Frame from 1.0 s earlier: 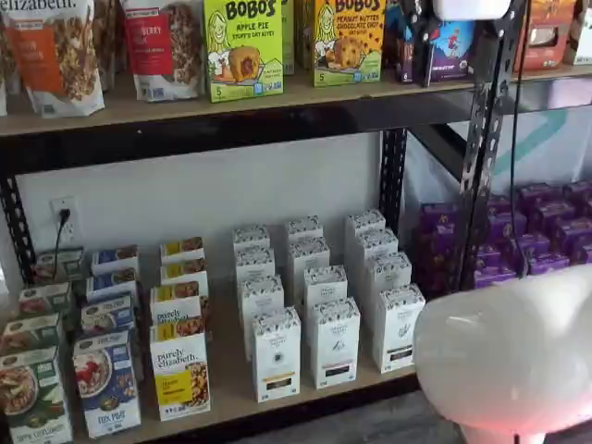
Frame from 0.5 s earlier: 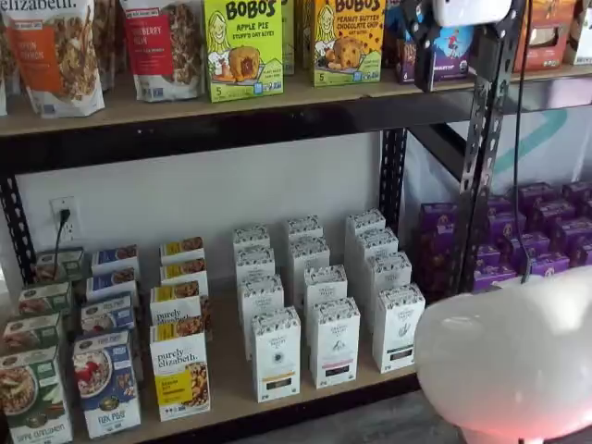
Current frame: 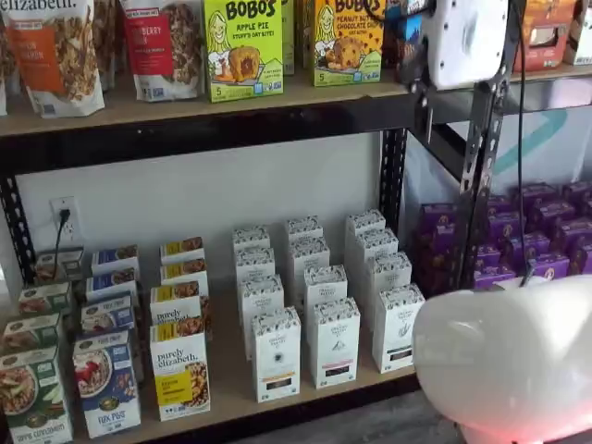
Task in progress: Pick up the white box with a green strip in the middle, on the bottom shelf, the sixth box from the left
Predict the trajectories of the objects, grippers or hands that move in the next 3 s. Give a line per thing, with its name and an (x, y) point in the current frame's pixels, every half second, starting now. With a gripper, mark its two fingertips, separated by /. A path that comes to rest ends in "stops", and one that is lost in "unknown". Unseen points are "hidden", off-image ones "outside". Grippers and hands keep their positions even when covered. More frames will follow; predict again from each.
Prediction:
black two-finger gripper: (427, 144)/(490, 142) (411, 216)/(468, 214) (403, 262)/(455, 259) (395, 308)/(441, 305) (394, 323)/(436, 317) (389, 324)/(430, 317) (388, 321)/(428, 314)

